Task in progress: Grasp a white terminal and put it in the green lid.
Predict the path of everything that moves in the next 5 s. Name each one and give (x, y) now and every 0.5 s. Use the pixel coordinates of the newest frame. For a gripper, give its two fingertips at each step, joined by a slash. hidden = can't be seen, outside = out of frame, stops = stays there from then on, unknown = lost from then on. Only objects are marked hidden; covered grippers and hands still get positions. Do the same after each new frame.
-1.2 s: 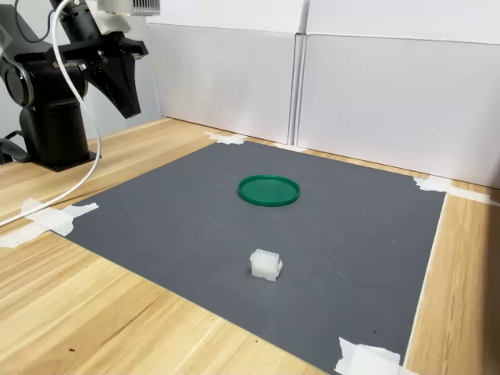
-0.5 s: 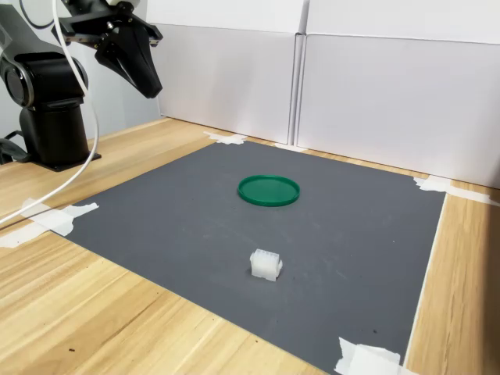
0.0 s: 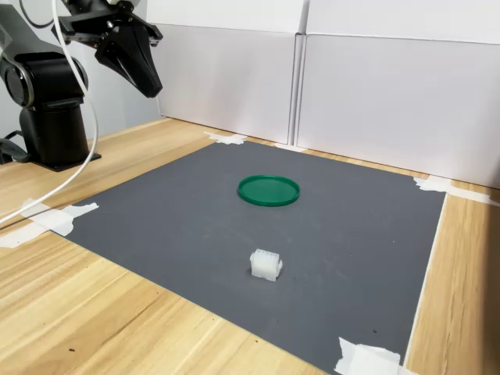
black robot gripper: (153, 95)/(157, 91) (155, 93)/(158, 91) (180, 68)/(184, 65) (217, 63)/(220, 60) (245, 85)/(247, 81) (249, 116)/(251, 113) (249, 150)/(254, 143) (246, 183)/(258, 166) (244, 237)/(256, 205) (259, 279)/(265, 246) (271, 264)/(275, 240)

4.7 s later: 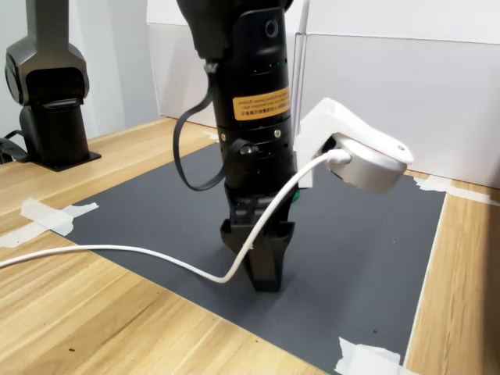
white terminal: hidden hidden (281, 189) (291, 105) (265, 116) (269, 145) (270, 172) (270, 182) stops
black robot gripper: (268, 291)/(272, 260) (274, 247)/(277, 226) (280, 203)/(282, 192) (295, 116)/(291, 112) (269, 124)/(262, 121) (273, 152)/(267, 149) (276, 177)/(267, 171) (284, 150)/(269, 141) (280, 47)/(273, 46) (214, 24)/(210, 23) (173, 67)/(173, 65)

